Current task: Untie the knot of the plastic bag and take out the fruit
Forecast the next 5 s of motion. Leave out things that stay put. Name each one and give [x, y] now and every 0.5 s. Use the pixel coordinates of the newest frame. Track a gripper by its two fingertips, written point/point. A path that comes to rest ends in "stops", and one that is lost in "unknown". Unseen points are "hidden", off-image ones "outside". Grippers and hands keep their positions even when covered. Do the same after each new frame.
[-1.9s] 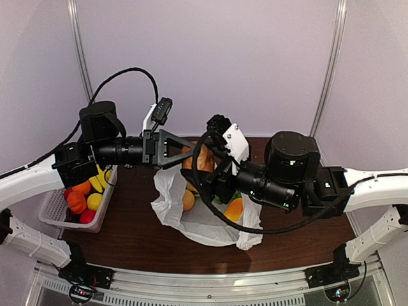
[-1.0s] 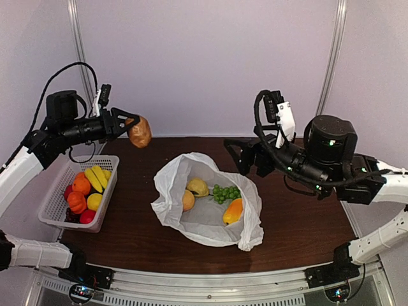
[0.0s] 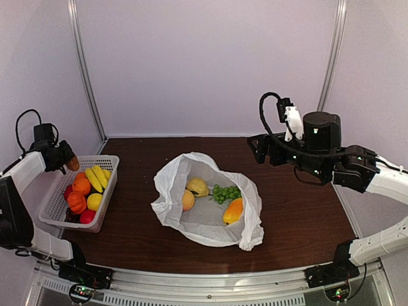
brown potato: [72, 162] [73, 175] [71, 177] [71, 177] [71, 177] hidden hidden hidden hidden hidden hidden
robot's left gripper: [63, 158]/[71, 152] [64, 168]/[76, 160] [62, 169]/[79, 158] [92, 152]/[110, 146] [142, 158]/[154, 161] [149, 174]/[156, 178] [158, 185]/[167, 189] [165, 184]/[168, 185] [166, 184]/[166, 184] stops
robot's right gripper: [249, 140]/[276, 136] [248, 143]/[275, 140] [250, 141]/[277, 139] [248, 146]/[272, 141] [242, 153]/[266, 146] [236, 164]/[257, 155] [229, 172]/[249, 161] [223, 176]/[241, 163] [196, 198]/[211, 183] [192, 219]/[204, 205] [212, 220]/[223, 209]

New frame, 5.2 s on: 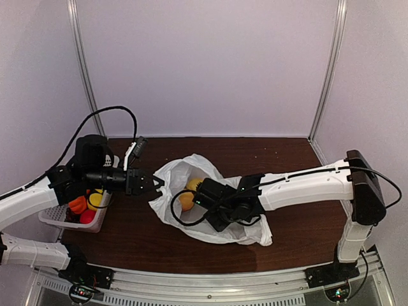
yellow-orange mango: hidden [234, 211] [237, 211] [238, 212] [238, 211] [229, 212] [208, 204] [218, 188] [228, 171] [232, 168] [223, 166]
white plastic bag: [209, 201] [209, 200] [211, 199] [212, 200] [212, 199] [211, 199] [210, 198] [218, 201] [226, 203] [234, 208] [235, 215]
yellow pear: [196, 187] [196, 187] [198, 188] [198, 188] [198, 188] [198, 188] [202, 188] [205, 194] [208, 200] [211, 204] [211, 205]
round orange peach: [186, 200] [186, 200] [186, 200] [186, 201] [186, 201] [189, 201] [195, 201] [197, 207] [199, 215] [201, 220] [201, 221]
robot's left gripper: [164, 184]/[164, 184] [163, 184]/[163, 184] [163, 184]/[163, 184] [163, 184]/[163, 184] [164, 184]/[164, 184] [164, 183]/[164, 183] [166, 182]/[166, 182] [153, 172]/[165, 172] [139, 139]/[150, 137] [162, 148]/[174, 147] [178, 168]/[192, 171]
robot's right gripper: [213, 219]/[226, 207] [220, 206]/[238, 198] [230, 208]/[247, 203] [226, 211]/[243, 205] [226, 208]/[240, 203] [212, 209]/[224, 201] [199, 207]/[213, 196] [214, 171]/[229, 162] [227, 156]/[243, 148] [217, 169]/[231, 161] [204, 178]/[216, 169]

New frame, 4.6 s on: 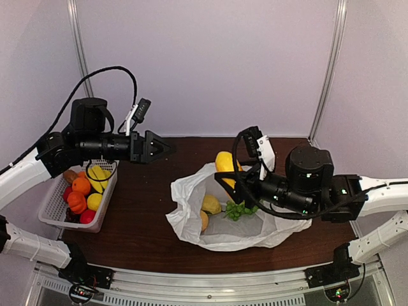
yellow-orange mango: [229, 173] [222, 165] [216, 156] [211, 152] [208, 153] [204, 153] [168, 135] [121, 146] [102, 159] [104, 161] [105, 164]
white plastic bag: [235, 210] [235, 216] [236, 222] stops
robot's left gripper: [163, 149]/[176, 149] [179, 166]/[193, 169] [183, 141]/[190, 139] [202, 146]/[207, 144] [206, 147]/[209, 145] [205, 147]/[208, 146] [166, 119]/[171, 118] [113, 139]/[123, 137] [92, 155]/[103, 151] [95, 154]/[105, 151] [99, 158]/[109, 155]
robot's right gripper: [216, 175]/[229, 167] [204, 175]/[216, 166] [203, 155]/[217, 145] [194, 160]/[208, 148] [191, 158]/[206, 146] [189, 166]/[216, 145] [218, 151]/[247, 136] [226, 156]/[256, 142] [234, 162]/[263, 149] [233, 165]/[262, 152] [230, 169]/[258, 155]

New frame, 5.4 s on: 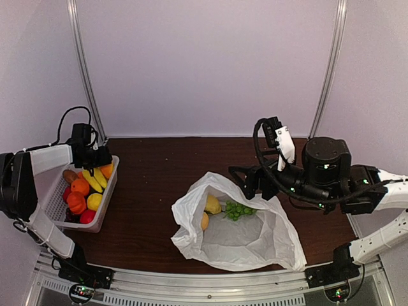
white plastic bag: [236, 225] [236, 225] [236, 225] [236, 224] [235, 223] [234, 220] [233, 218] [232, 217] [230, 217] [229, 215] [229, 213]
robot's left gripper: [99, 162]/[111, 158] [90, 158]/[110, 152] [104, 149]/[122, 146] [145, 167]/[155, 168] [183, 194]/[192, 199] [189, 196]/[193, 199] [192, 185]/[192, 185] [189, 181]/[189, 181] [182, 183]/[182, 183] [180, 186]/[180, 186] [181, 190]/[181, 190]
robot's right gripper: [230, 169]/[257, 155] [229, 173]/[257, 158] [231, 197]/[254, 174] [233, 193]/[242, 185] [238, 182]/[238, 182] [240, 175]/[240, 175] [230, 174]/[251, 163] [212, 215]/[227, 195] [208, 232]/[220, 218] [223, 234]/[235, 221] [221, 213]/[238, 203]

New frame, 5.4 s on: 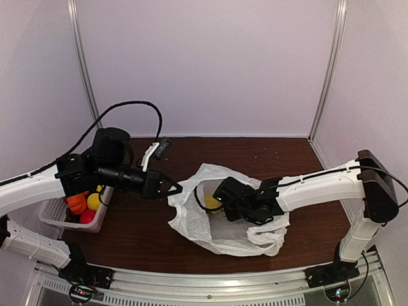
green grape bunch: hidden hidden hidden hidden [223, 216] [217, 229] [216, 238] [215, 242] [212, 243] [209, 243] [208, 237]
white plastic bag: [228, 212] [228, 210] [228, 209] [229, 209] [232, 208] [230, 208] [229, 211] [227, 214] [226, 218] [224, 222] [223, 223]
robot's left gripper: [181, 189]/[181, 189] [182, 189]/[182, 189] [182, 190]/[182, 190] [182, 189]/[182, 189] [183, 187]/[183, 187] [181, 187]/[181, 187] [182, 191]/[182, 191] [181, 195]/[181, 195] [177, 201]/[177, 201] stops
robot's right gripper: [228, 205]/[245, 199] [226, 207]/[245, 201] [231, 202]/[238, 200] [234, 200]/[235, 200] [223, 208]/[225, 207] [216, 211]/[219, 209] [216, 182]/[220, 180] [208, 202]/[217, 195] [208, 241]/[220, 227] [203, 254]/[216, 236] [209, 236]/[210, 235]

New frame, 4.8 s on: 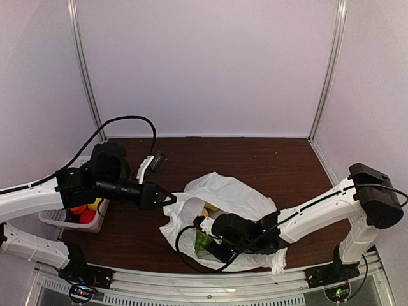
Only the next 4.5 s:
green grape bunch: [208, 243] [209, 228] [205, 214] [203, 192] [207, 169] [210, 158] [208, 156] [203, 159] [197, 162] [191, 165]
white plastic bag: [223, 224] [223, 221] [226, 217] [228, 216] [229, 218] [229, 221] stops
round orange peach: [201, 217] [201, 222] [203, 223] [207, 222] stops
robot's left gripper: [176, 200]/[176, 200] [175, 197]/[175, 197] [175, 194]/[175, 194] [173, 190]/[173, 190] [177, 191]/[177, 191] [164, 184]/[178, 186] [167, 142]/[177, 139] [190, 143]/[196, 139] [197, 152]/[201, 149] [196, 151]/[197, 150]
robot's right gripper: [207, 248]/[213, 241] [209, 224]/[210, 223] [204, 210]/[205, 209] [208, 187]/[209, 187] [212, 168]/[213, 168] [214, 148]/[215, 147] [214, 153]/[215, 152] [203, 157]/[205, 156] [193, 165]/[194, 164] [185, 171]/[202, 159]

